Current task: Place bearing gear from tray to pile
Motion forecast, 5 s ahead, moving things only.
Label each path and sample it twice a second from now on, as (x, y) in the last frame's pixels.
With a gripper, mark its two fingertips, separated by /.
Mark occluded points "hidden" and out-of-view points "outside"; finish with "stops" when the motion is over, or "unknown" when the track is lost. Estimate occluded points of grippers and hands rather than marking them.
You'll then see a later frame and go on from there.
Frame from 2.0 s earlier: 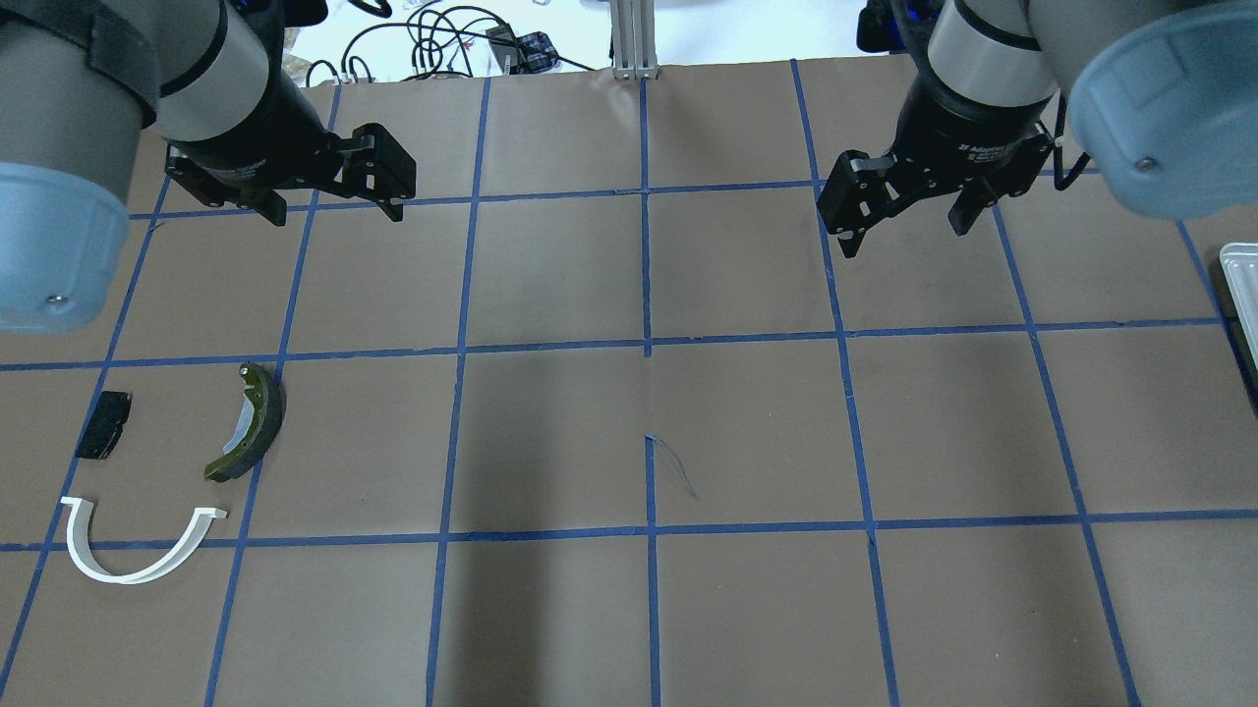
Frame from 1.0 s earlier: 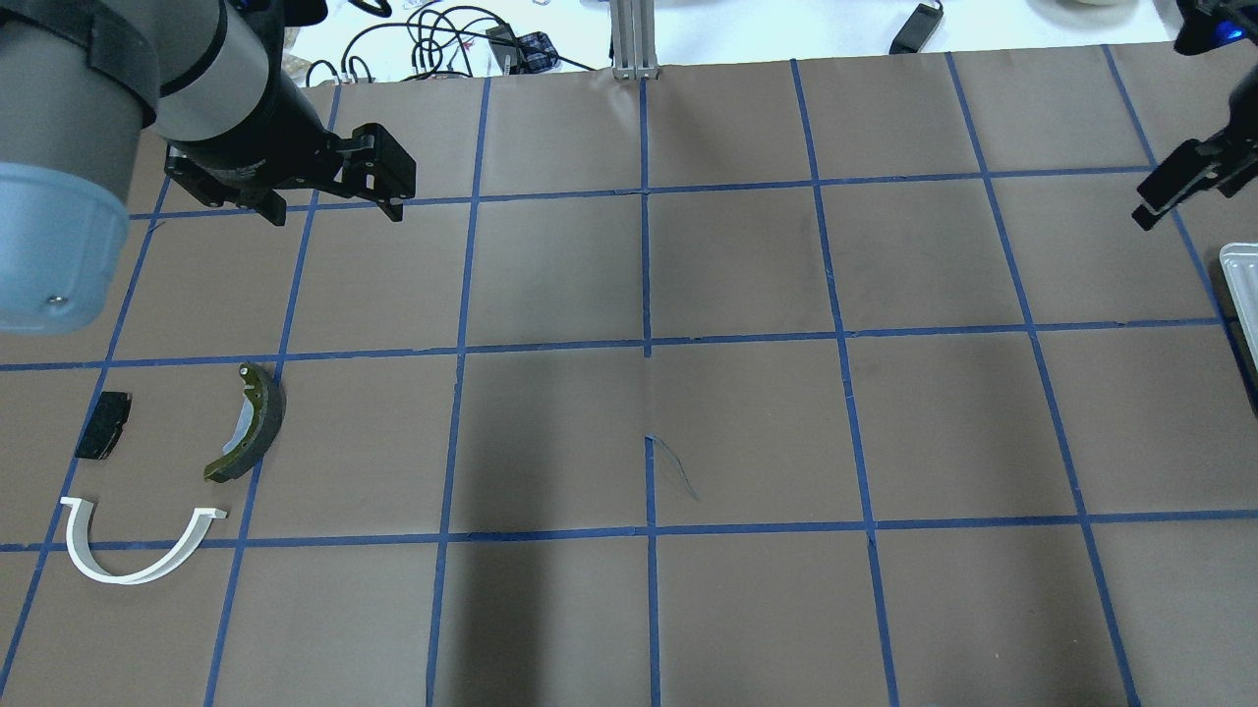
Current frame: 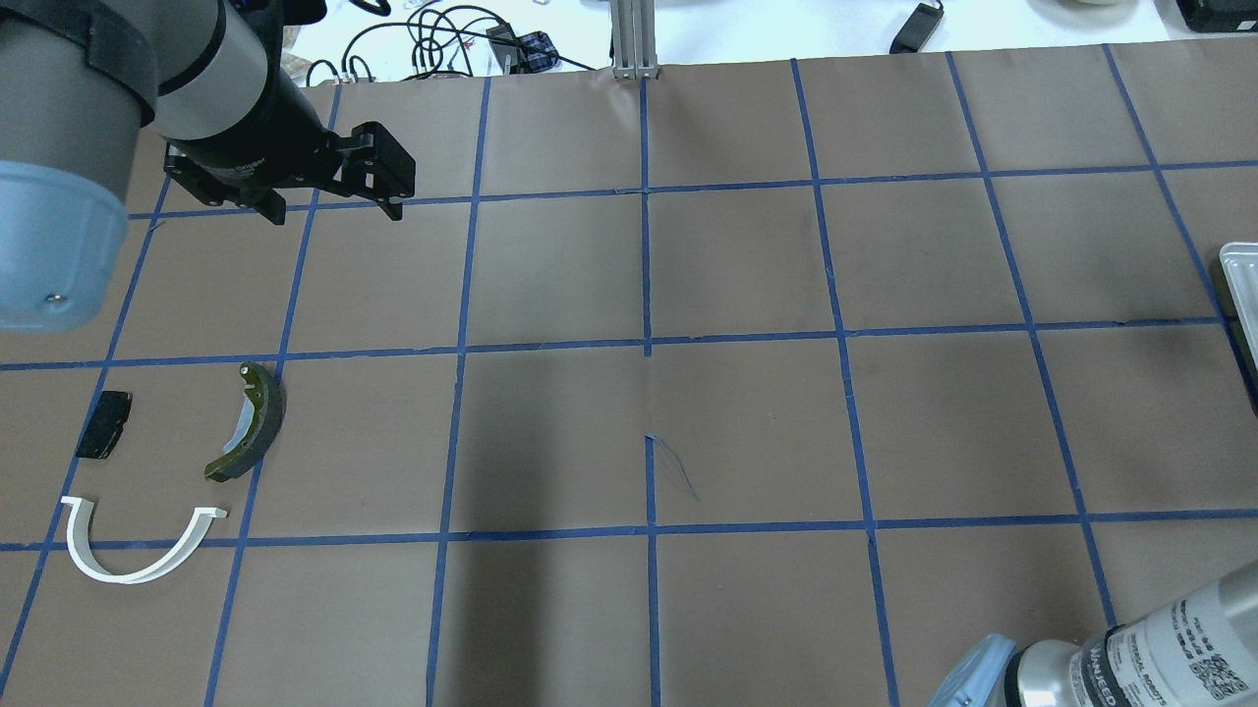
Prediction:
small black bearing gear: hidden hidden hidden hidden hidden hidden hidden hidden (785, 293) (674, 338) (607, 382)
robot's right gripper: outside outside outside outside outside outside (1204, 234)/(1214, 222) (986, 221)/(1001, 212) (790, 293)/(808, 289) (642, 350)/(659, 350) (604, 377)/(627, 378)

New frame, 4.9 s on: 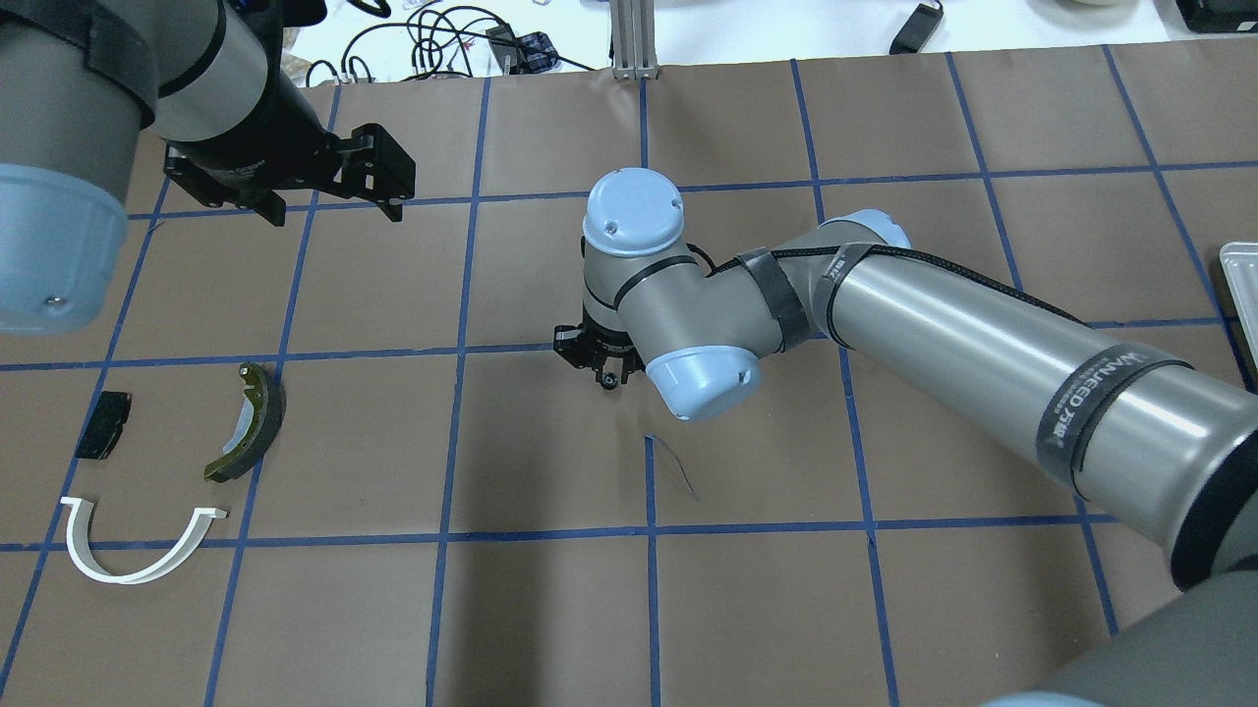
small black bearing gear: (607, 381) (605, 385) (603, 387) (603, 387) (603, 387) hidden hidden hidden (603, 387) (604, 387) (584, 371)
robot's left gripper: (289, 216)/(395, 211) (289, 217)/(395, 212) (316, 225)/(418, 216) (458, 277)/(548, 262) (545, 398)/(623, 387) (565, 406)/(638, 395) (577, 405)/(645, 395) (580, 390)/(646, 380) (581, 384)/(646, 375) (597, 381)/(625, 377) (591, 369)/(609, 366)
robot's right gripper: (606, 377)/(627, 378) (644, 329)/(707, 327) (861, 254)/(942, 252) (1121, 249)/(1207, 247) outside outside outside outside outside outside (1221, 238)/(1241, 236)

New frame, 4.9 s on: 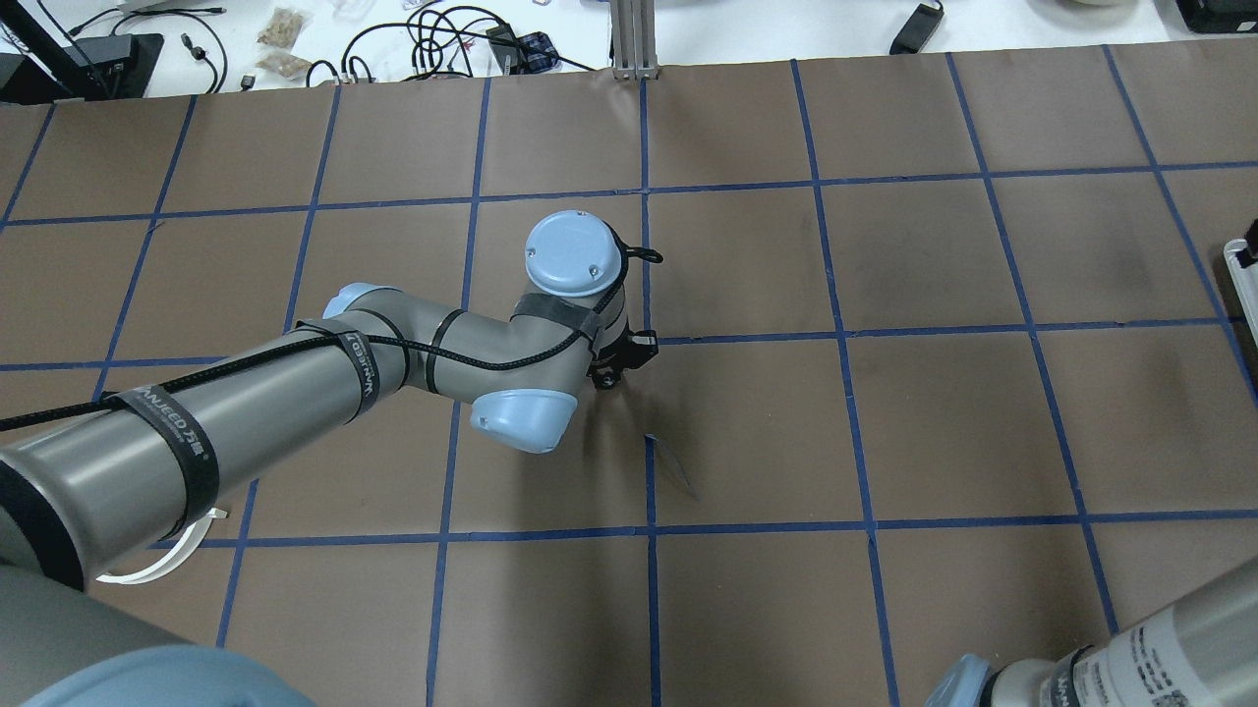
small black bearing gear: (605, 379) (501, 341) (323, 343) (256, 369) (214, 400) (199, 410) (199, 410) hidden hidden hidden hidden
small black bearing gear: hidden hidden hidden hidden (582, 401) (582, 401) (582, 401) (582, 401) (582, 401) (581, 400) (534, 371)
robot's left gripper: (597, 375)/(616, 372) (504, 338)/(523, 337) (318, 333)/(337, 333) (202, 359)/(219, 361) (182, 381)/(201, 383) (166, 370)/(229, 376) (282, 357)/(355, 355) (461, 358)/(532, 348) (535, 388)/(603, 379) (551, 396)/(601, 390) (570, 390)/(588, 388)
robot's right gripper: outside (1059, 236)/(1080, 234) (866, 318)/(886, 316) (690, 357)/(709, 355) (589, 391)/(610, 390) (618, 334)/(688, 328) (771, 219)/(858, 208) (830, 174)/(935, 161) (831, 204)/(937, 197) stops

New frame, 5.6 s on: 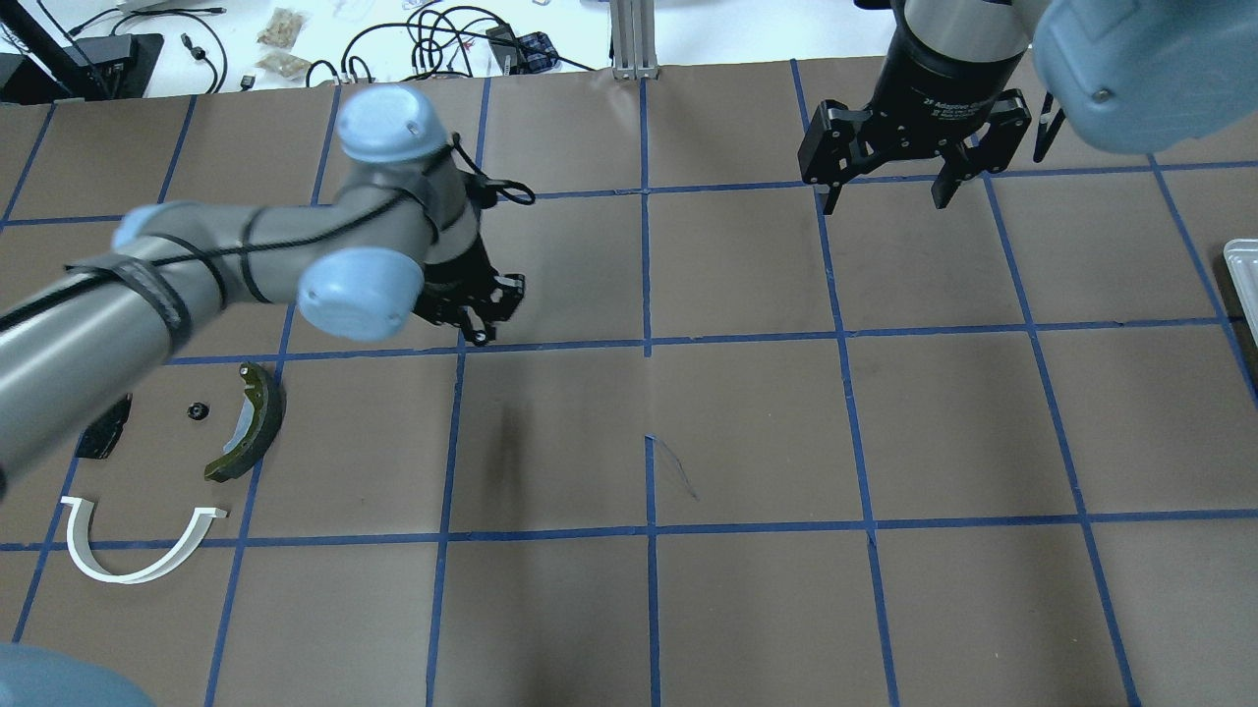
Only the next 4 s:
small black bearing gear: (480, 338) (274, 332) (166, 354) (157, 391) (169, 418) stops
robot's left gripper: (436, 324)/(455, 323) (235, 318)/(254, 319) (158, 349)/(174, 352) (149, 388)/(165, 390) (143, 395)/(174, 399) (141, 344)/(209, 351) (212, 262)/(302, 261) (278, 217)/(381, 219) (296, 223)/(397, 225)

